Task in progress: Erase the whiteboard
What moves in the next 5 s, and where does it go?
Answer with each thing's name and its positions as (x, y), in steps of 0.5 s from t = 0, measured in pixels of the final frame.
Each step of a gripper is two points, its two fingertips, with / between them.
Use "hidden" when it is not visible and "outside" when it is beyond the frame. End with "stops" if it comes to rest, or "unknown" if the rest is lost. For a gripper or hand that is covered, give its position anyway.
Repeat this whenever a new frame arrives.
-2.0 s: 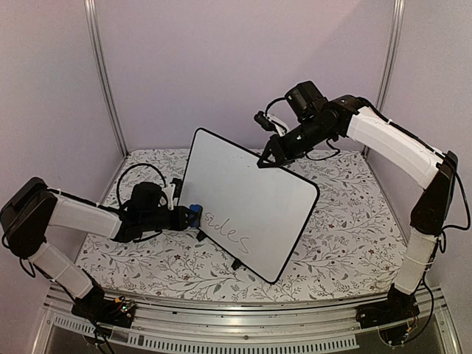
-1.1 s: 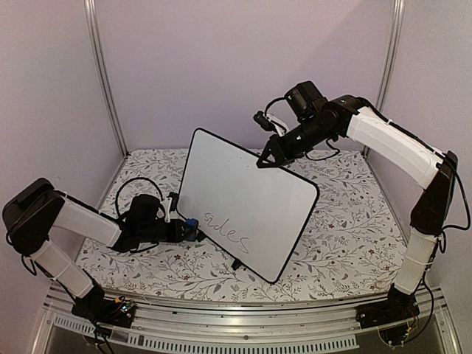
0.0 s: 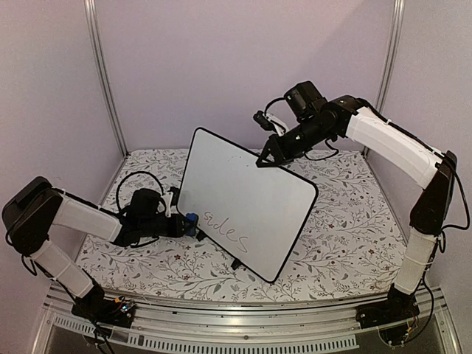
blue whiteboard eraser: (191, 225) (193, 223) (196, 222) (198, 220) (197, 224) (199, 222) (201, 216) (201, 217) (201, 218) (200, 225) (201, 217)
robot's left gripper: (189, 223)/(192, 223) (194, 211)/(198, 211) (194, 229)/(197, 229) (196, 219)/(200, 219) (193, 229)/(196, 230) (197, 220)/(201, 220) (198, 217)/(201, 218) (195, 229)/(199, 230) (200, 218)/(203, 219) (195, 231)/(198, 232) (200, 215)/(204, 216)

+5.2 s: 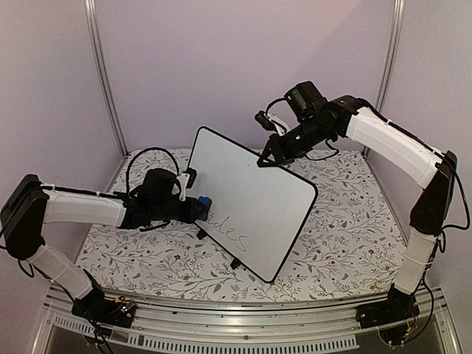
blue whiteboard eraser: (204, 209) (197, 228) (200, 221) (201, 219) (199, 225) (203, 218) (204, 220) (206, 223) (208, 217) (207, 224) (208, 232)
robot's left gripper: (200, 207)/(204, 208) (194, 228)/(198, 229) (199, 218)/(203, 218) (200, 216)/(204, 216) (197, 226)/(200, 226) (202, 212)/(206, 213) (200, 229)/(203, 230) (202, 225)/(206, 226) (206, 216)/(209, 217) (205, 224)/(209, 225) (206, 232)/(210, 232)

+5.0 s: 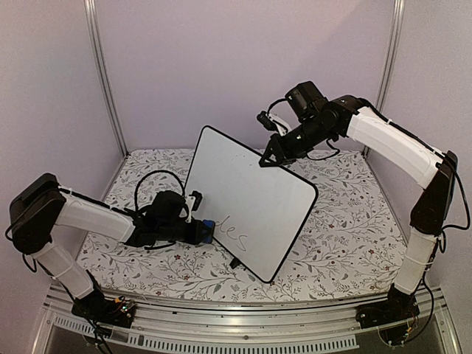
blue whiteboard eraser: (208, 232) (207, 233) (204, 224) (203, 224) (207, 234) (209, 228) (210, 227) (207, 244) (209, 240) (211, 229) (211, 231)
robot's left gripper: (206, 232)/(210, 232) (206, 233)/(209, 234) (201, 216)/(204, 217) (198, 224)/(201, 225) (203, 233)/(207, 235) (205, 230)/(209, 232) (209, 219)/(213, 221) (204, 244)/(208, 245) (206, 237)/(210, 239) (207, 224)/(211, 225) (209, 225)/(212, 227)

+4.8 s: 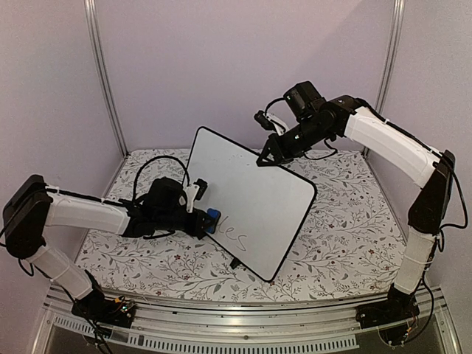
blue whiteboard eraser: (212, 221) (210, 243) (213, 237) (213, 235) (212, 239) (218, 230) (224, 216) (224, 217) (222, 230) (220, 242) (218, 244)
robot's left gripper: (209, 219)/(213, 220) (207, 243)/(211, 244) (212, 231)/(216, 232) (211, 230)/(215, 231) (208, 241)/(212, 242) (216, 225)/(219, 226) (222, 212)/(225, 213) (221, 217)/(225, 218) (219, 231)/(223, 232) (218, 245)/(221, 245) (216, 244)/(219, 245)

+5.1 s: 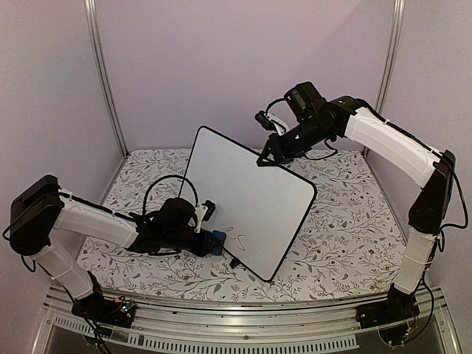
blue whiteboard eraser: (218, 243) (221, 228) (220, 237) (221, 239) (226, 229) (224, 232) (222, 237) (226, 232) (223, 240) (220, 249) (225, 242)
robot's left gripper: (216, 242)/(219, 243) (220, 225)/(224, 227) (213, 246)/(216, 247) (219, 236)/(223, 238) (224, 220)/(227, 223) (224, 227)/(227, 230) (213, 245)/(216, 248) (226, 224)/(229, 226) (217, 247)/(220, 249) (218, 246)/(221, 248) (222, 241)/(225, 243)

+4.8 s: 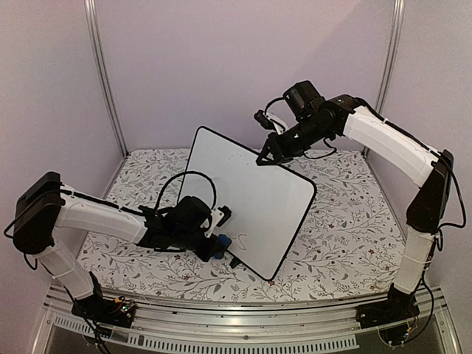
blue whiteboard eraser: (222, 246) (230, 234) (223, 245) (226, 240) (224, 244) (226, 245) (226, 245) (221, 250) (227, 247) (233, 245) (232, 247)
robot's left gripper: (219, 245)/(223, 247) (227, 233)/(230, 235) (216, 248)/(219, 251) (226, 235)/(230, 237) (220, 247)/(223, 250) (224, 241)/(228, 243) (223, 242)/(226, 245) (217, 247)/(220, 250) (232, 241)/(235, 244) (236, 238)/(238, 241) (224, 249)/(227, 252)

